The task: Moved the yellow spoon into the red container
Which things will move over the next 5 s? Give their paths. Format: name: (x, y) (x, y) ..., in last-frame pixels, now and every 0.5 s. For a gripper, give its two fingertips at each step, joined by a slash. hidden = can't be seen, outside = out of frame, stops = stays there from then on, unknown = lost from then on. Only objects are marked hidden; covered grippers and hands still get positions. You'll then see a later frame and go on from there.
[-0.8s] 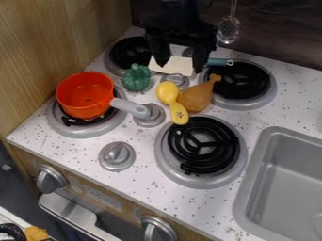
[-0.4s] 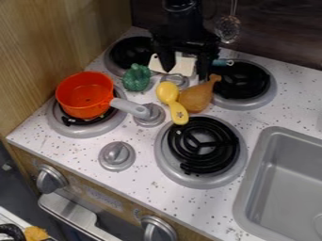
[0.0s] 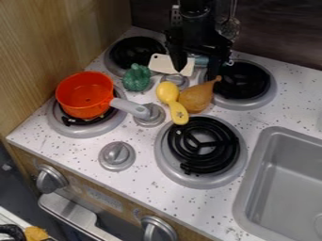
yellow spoon: (172, 102) (172, 102) (172, 102) (172, 102) (172, 102) (172, 102) (172, 102) (173, 103) (173, 103) (174, 103) (176, 89)
toy chicken drumstick: (198, 96) (198, 96) (198, 96) (198, 96) (198, 96) (198, 96) (200, 94) (203, 91) (201, 90) stops
black robot gripper: (179, 71)/(211, 80) (177, 81)/(213, 86) (171, 97)/(208, 100) (173, 105)/(209, 106) (163, 114)/(198, 112) (152, 121)/(186, 116) (154, 117)/(188, 112) (159, 120)/(191, 113) (163, 120)/(190, 113) (166, 119)/(185, 114) (168, 106)/(187, 101)

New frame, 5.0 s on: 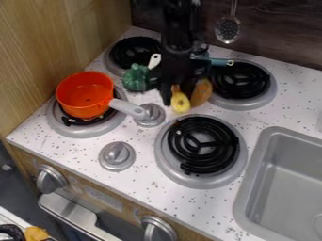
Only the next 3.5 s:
yellow spoon: (176, 89) (156, 68) (126, 58) (110, 69) (93, 80) (87, 89) (89, 96) (91, 101)
black robot gripper: (168, 106)/(187, 101) (147, 85)/(167, 81) (116, 76)/(136, 72) (100, 88)/(121, 83) (85, 99)/(105, 93) (78, 98)/(103, 93) (78, 91)/(111, 84) (78, 85)/(116, 77)

